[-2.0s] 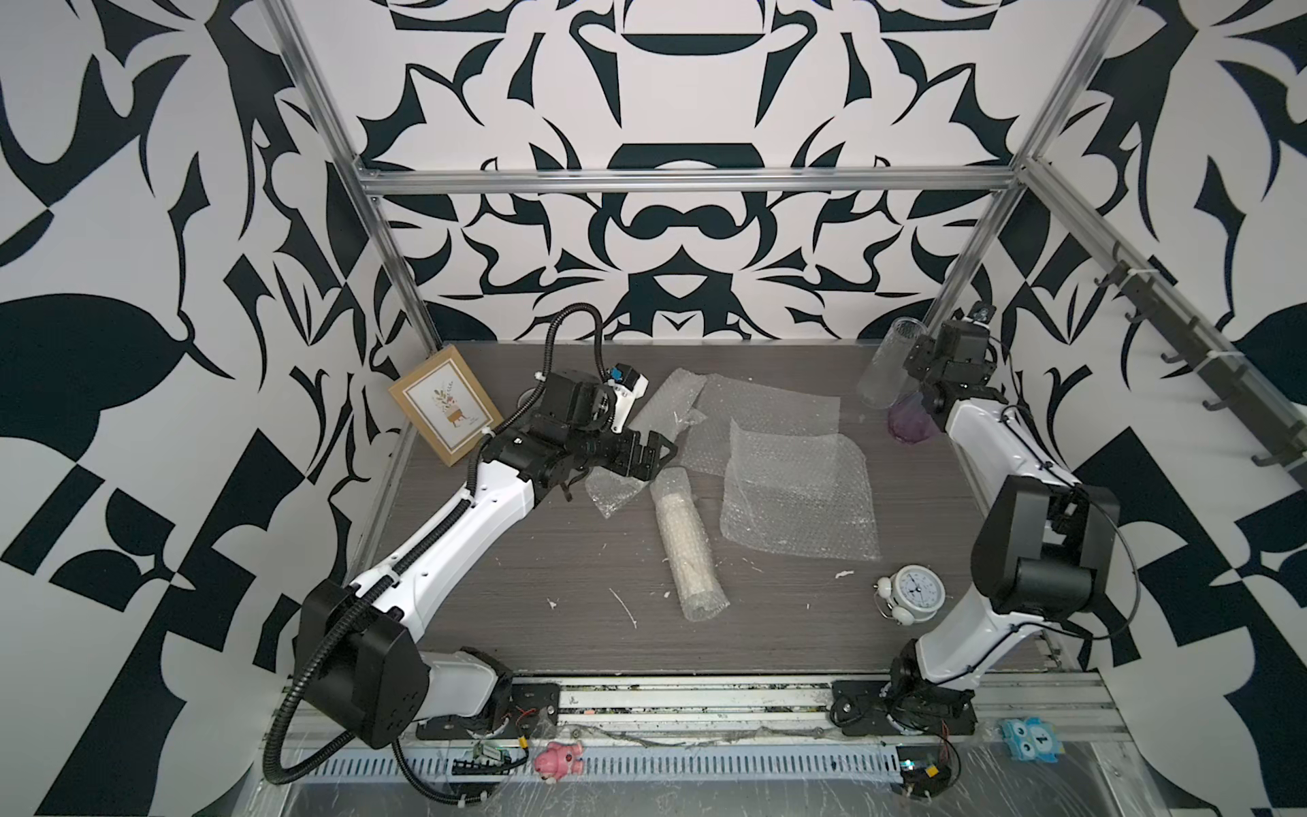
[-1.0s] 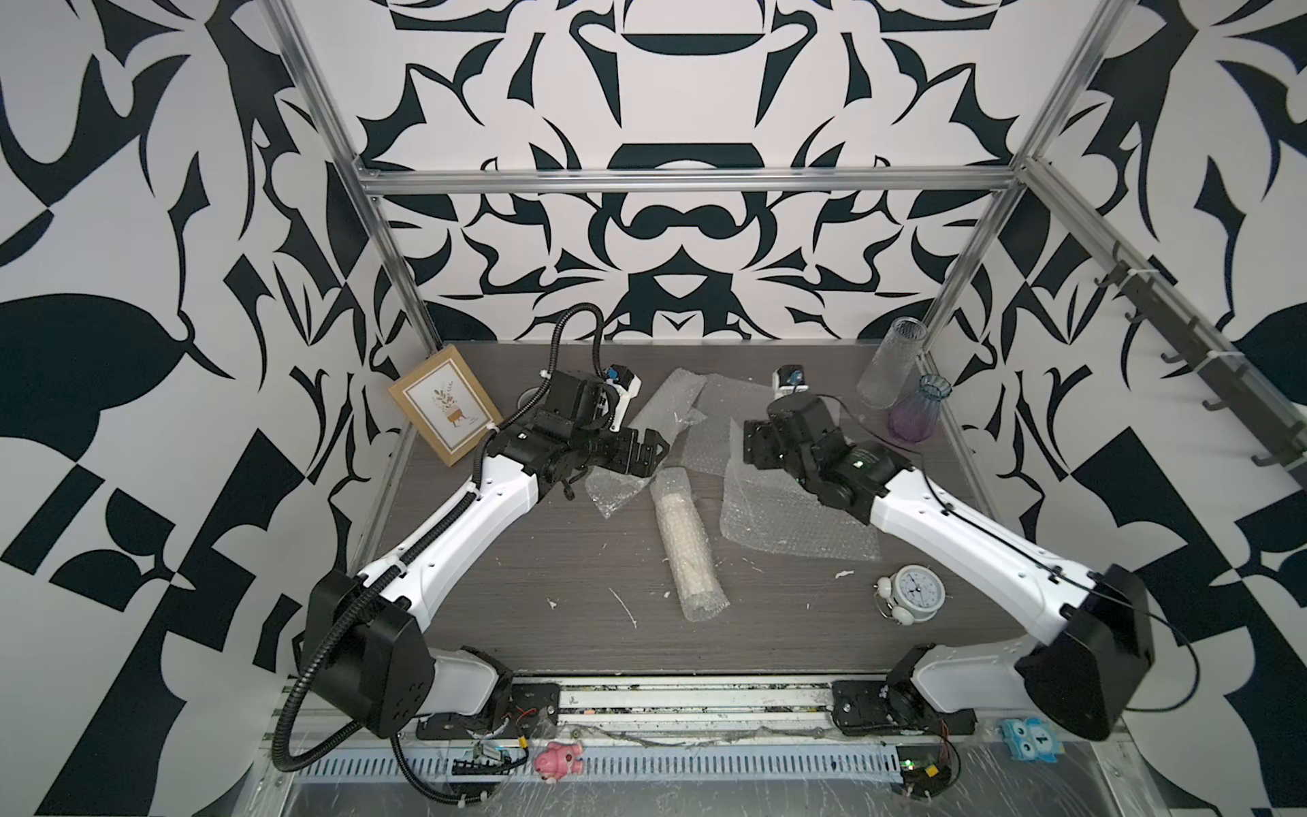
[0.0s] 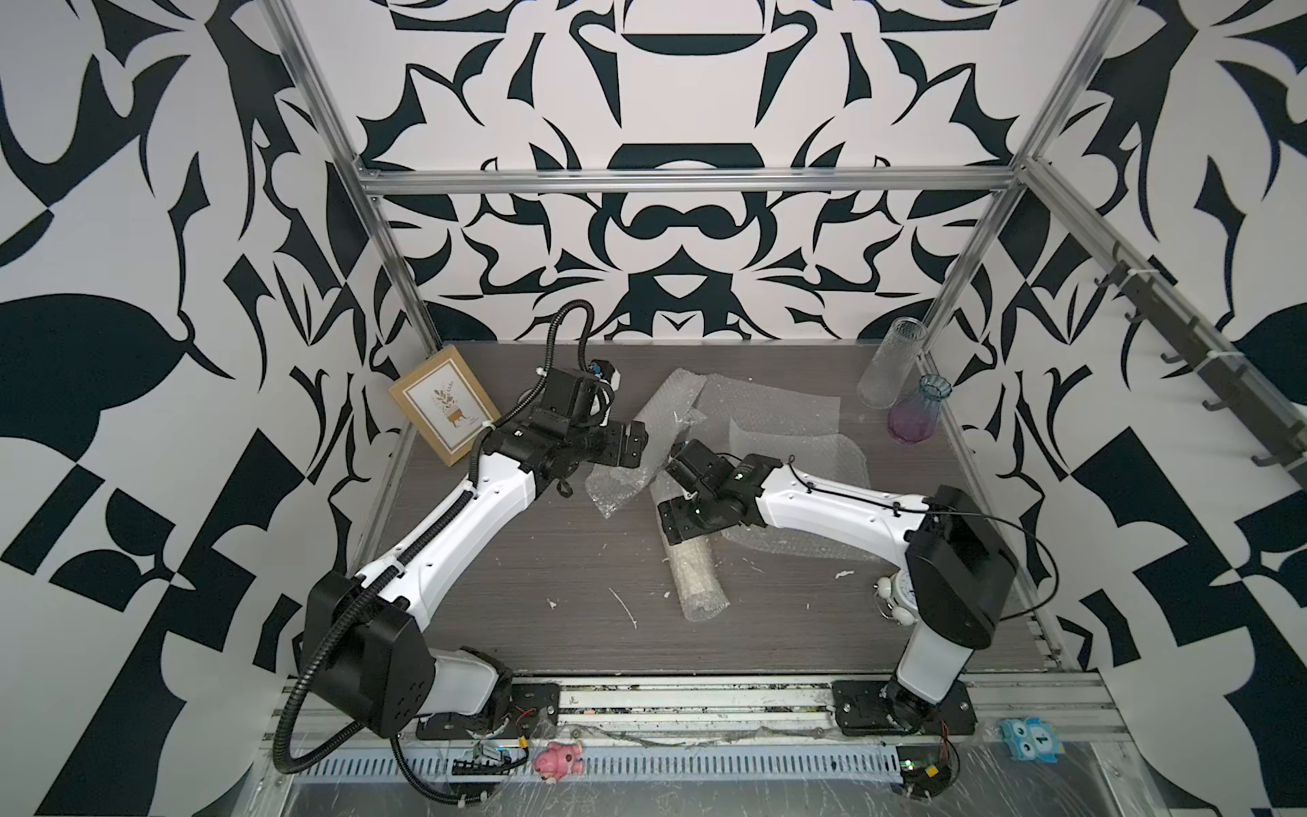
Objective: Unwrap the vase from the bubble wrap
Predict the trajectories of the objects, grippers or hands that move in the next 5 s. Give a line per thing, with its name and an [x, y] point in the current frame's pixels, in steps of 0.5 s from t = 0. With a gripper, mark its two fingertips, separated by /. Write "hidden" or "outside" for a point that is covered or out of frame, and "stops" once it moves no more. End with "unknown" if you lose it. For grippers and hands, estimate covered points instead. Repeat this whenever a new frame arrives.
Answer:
cream ribbed vase: [688, 543] [692, 547] [694, 542] [705, 509] [758, 473] [747, 487] [735, 502] [725, 519] stops
bubble wrap vase wrapper: [688, 543] [692, 547] [694, 542] [705, 509] [758, 473] [747, 487] [735, 502] [725, 519] stops
square bubble wrap sheet: [796, 492] [796, 492] [796, 492] [796, 492] [796, 492] [792, 494] [782, 503] [775, 521] stops
thin bubble wrap sheet: [760, 435] [760, 435] [760, 435] [760, 435] [760, 435] [759, 437] [756, 446] [751, 462] stops
right gripper: [658, 507]/[670, 543] [656, 525]/[670, 562] [658, 517]/[673, 553] [676, 488]/[688, 525] [740, 441]/[738, 475] [732, 452]/[728, 485] [714, 467]/[714, 500] [702, 478]/[706, 516] [723, 455]/[724, 496] stops

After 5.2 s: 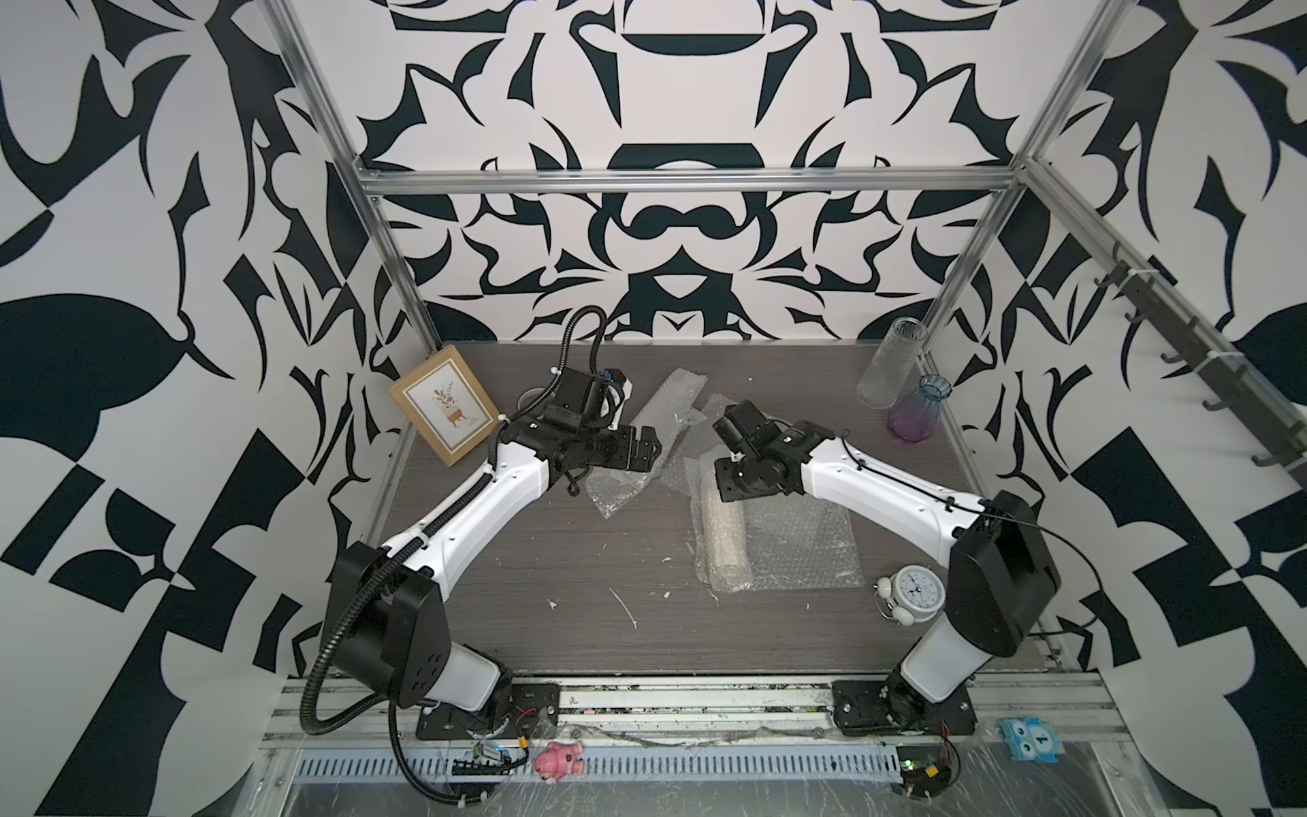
right gripper: [715, 462]/[723, 500] [724, 455]/[731, 493] [734, 448]/[738, 485] [731, 450]/[736, 487] [729, 455]/[734, 491] [739, 453]/[742, 487] [749, 453]/[751, 485] [759, 464]/[759, 492] [768, 470]/[768, 497] stops

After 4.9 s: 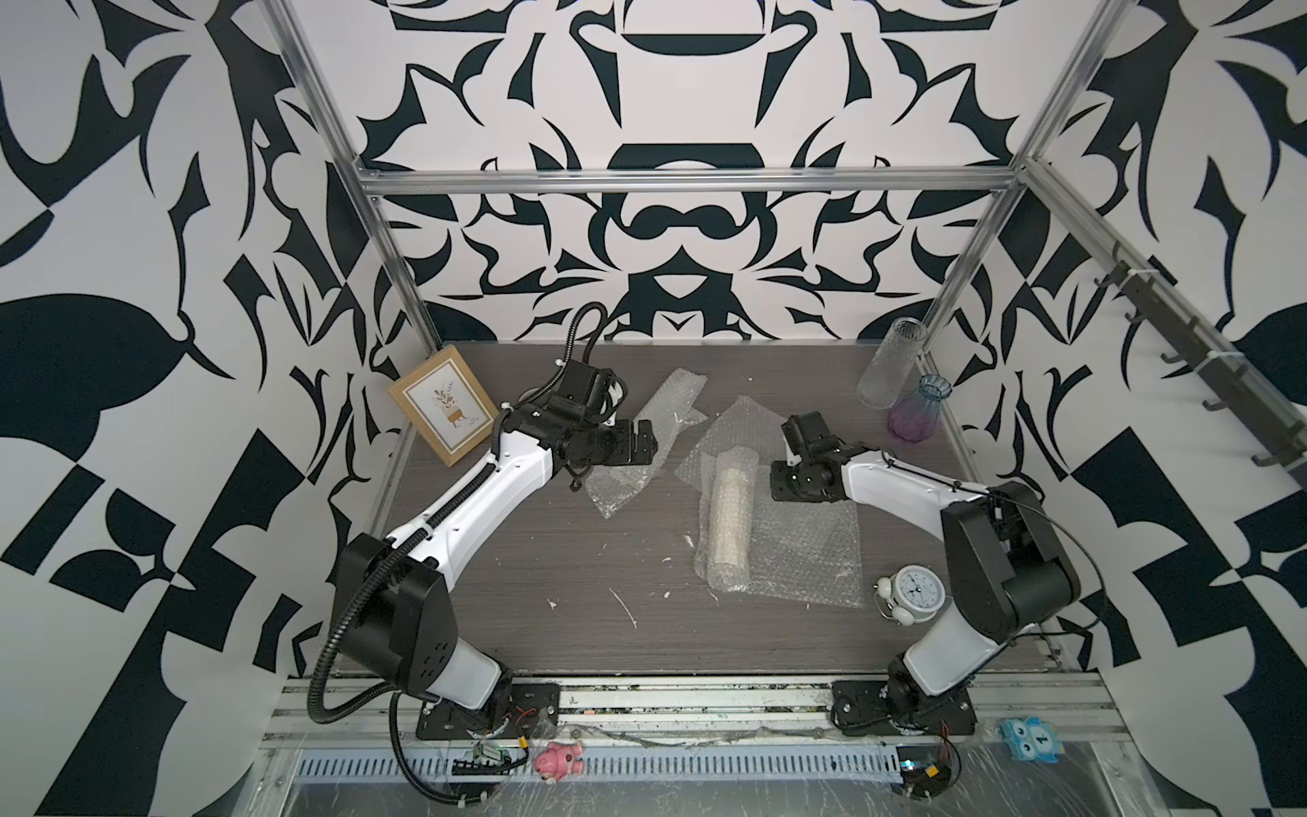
cream ribbed vase: [731, 521] [731, 521] [729, 521] [721, 519] [709, 517] [683, 517] [668, 517] stops
bubble wrap vase wrapper: [731, 521] [731, 521] [729, 521] [722, 519] [711, 517] [694, 518] stops
left gripper: [656, 425]/[651, 464] [653, 429]/[651, 466] [658, 437]/[654, 474] [660, 438]/[656, 475] [662, 435]/[658, 474] [678, 450]/[674, 488] [691, 465]/[686, 503] [696, 481]/[688, 520] [678, 506]/[668, 543] stops
right gripper: [772, 470]/[772, 498] [754, 472]/[758, 509] [725, 508]/[731, 547] [719, 508]/[724, 548] [717, 500]/[719, 541] [742, 518]/[742, 557] [765, 529]/[762, 564] [782, 528]/[776, 560] [779, 524]/[778, 551] [776, 521]/[778, 549] [771, 504]/[776, 535]

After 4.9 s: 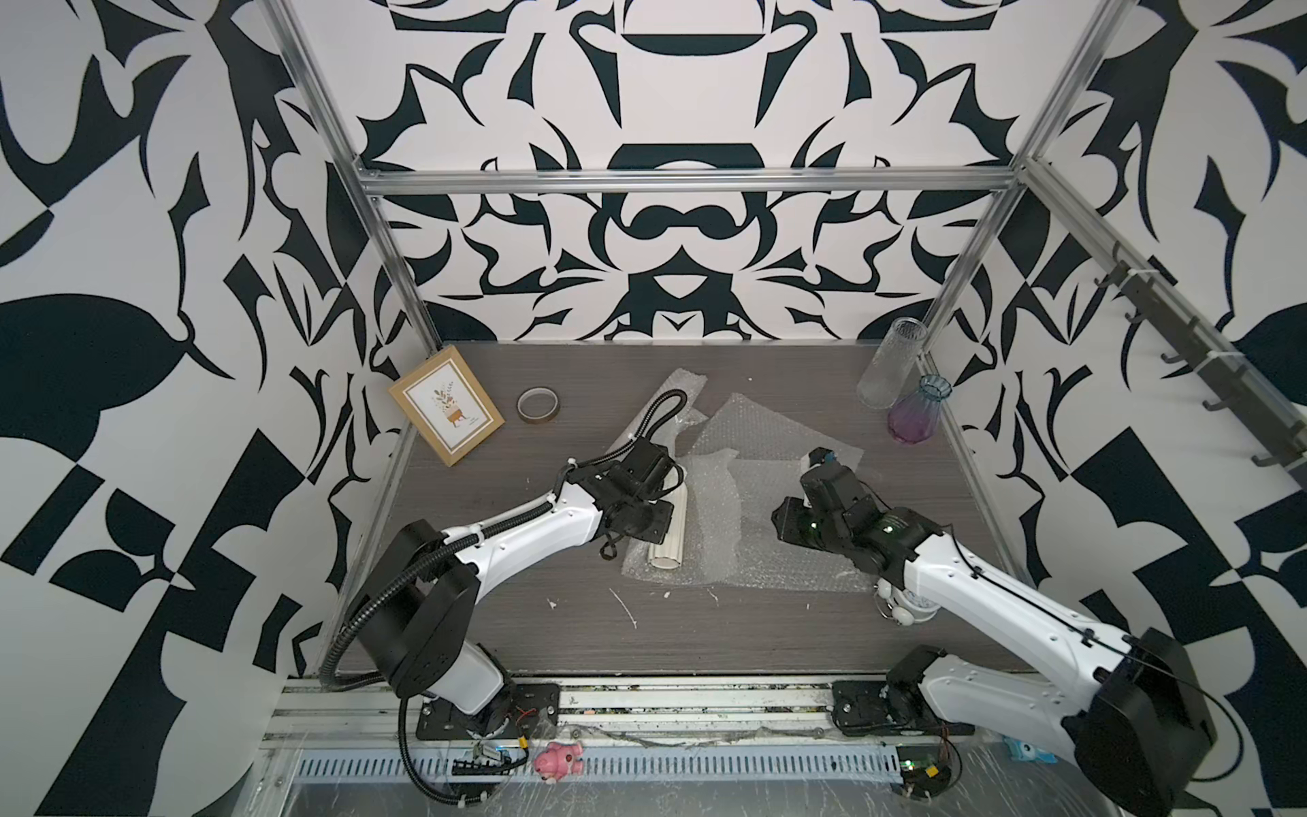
cream ribbed vase: [668, 517] [668, 517] [668, 517] [668, 517] [668, 517] [668, 514] [673, 516] [678, 528] [688, 525] [701, 501] [735, 491]
left gripper: [674, 509]/[664, 543] [645, 505]/[642, 534] [632, 502]/[630, 529] [634, 501]/[632, 529] [637, 500]/[635, 529] [640, 498]/[637, 527] stops
right gripper: [774, 509]/[778, 539] [731, 480]/[736, 514] [681, 464]/[682, 501] [669, 452]/[667, 486] [662, 449]/[658, 478] [664, 447]/[660, 475] [668, 447]/[665, 475] [670, 464]/[676, 492] [684, 473]/[699, 506] [703, 460]/[721, 497] [736, 449]/[750, 488]

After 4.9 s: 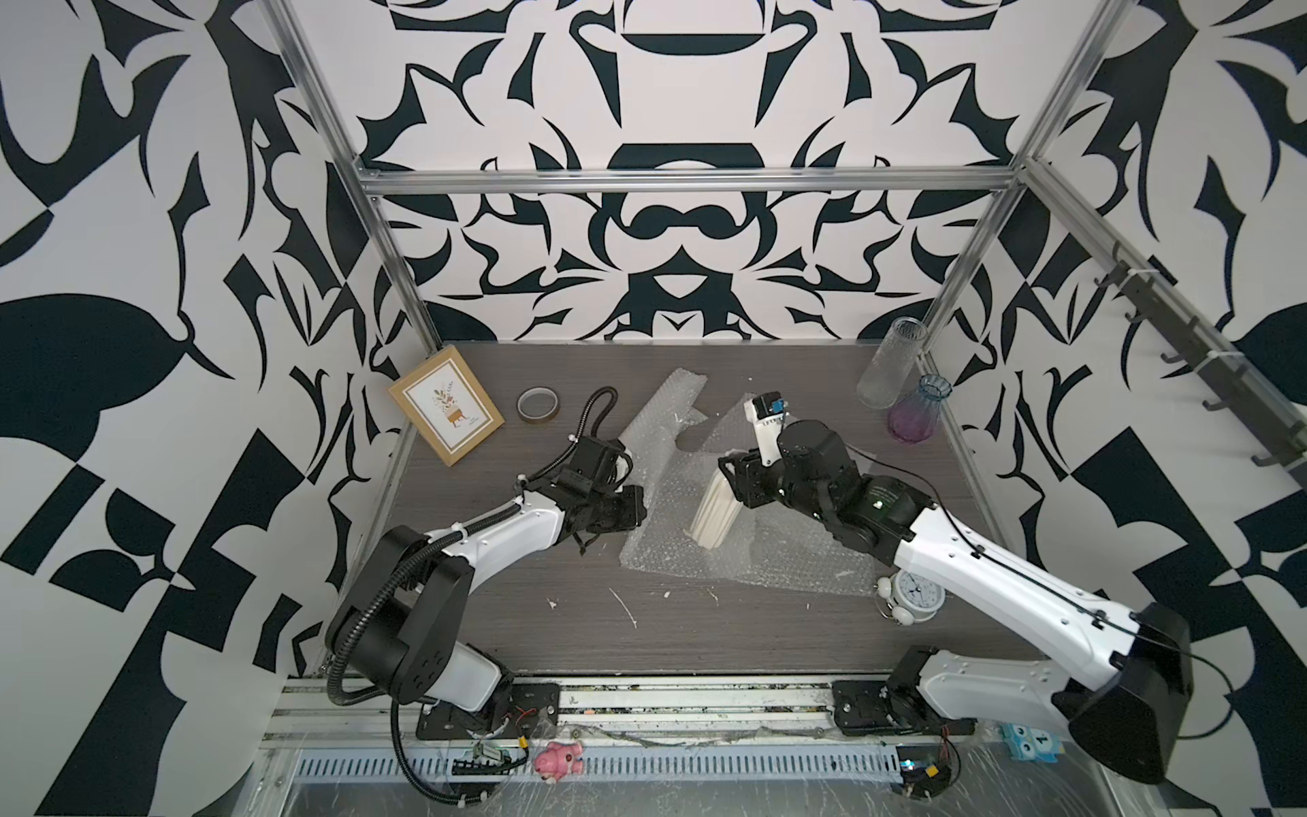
cream ribbed vase: [721, 502] [793, 447] [806, 402] [789, 361] [796, 351] stops
right gripper: [721, 460]/[737, 498] [795, 409]/[798, 446] [801, 365]/[801, 397] [779, 326]/[781, 355] [786, 315]/[788, 345] [787, 306]/[786, 339] [791, 316]/[787, 351] [770, 460]/[770, 496] [744, 494]/[744, 522] [740, 505]/[742, 529] [741, 508]/[743, 529]

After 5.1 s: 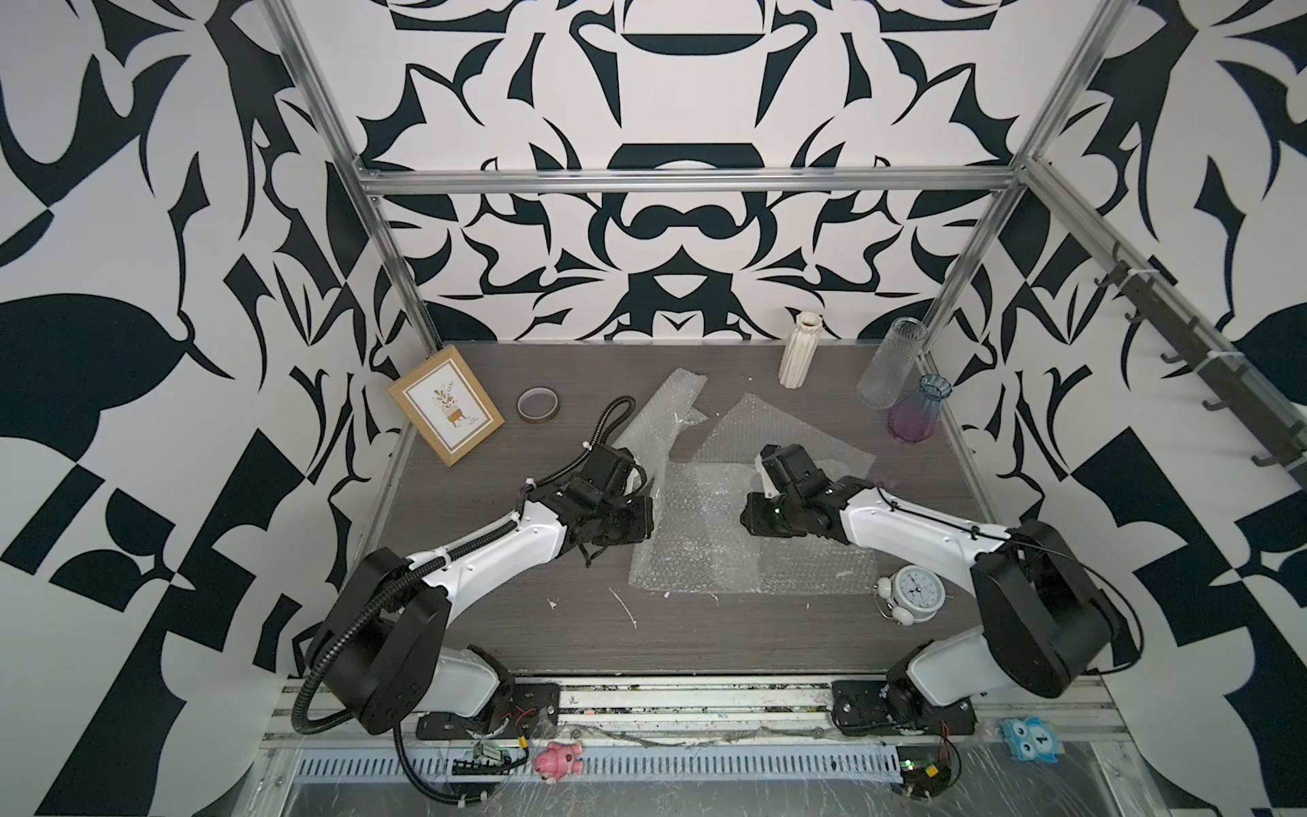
bubble wrap vase wrapper: [696, 527] [698, 527] [698, 527] [709, 519] [735, 502] [749, 511] [751, 519] [732, 516] stops
left gripper: [653, 513]/[651, 537] [656, 511]/[653, 535] [658, 511]/[656, 535] [660, 509]/[658, 533] [672, 502]/[668, 525] [682, 504]/[678, 527] [685, 511]/[683, 534] [675, 470]/[674, 506] [673, 411]/[665, 446] [681, 399]/[670, 433] [688, 400]/[676, 433]
right gripper: [741, 509]/[743, 529] [749, 507]/[749, 531] [745, 515]/[749, 535] [752, 504]/[756, 527] [792, 490]/[794, 513] [811, 502]/[815, 521] [807, 511]/[810, 528] [808, 475]/[810, 504] [781, 474]/[791, 508] [772, 477]/[784, 513] [770, 478]/[782, 515]

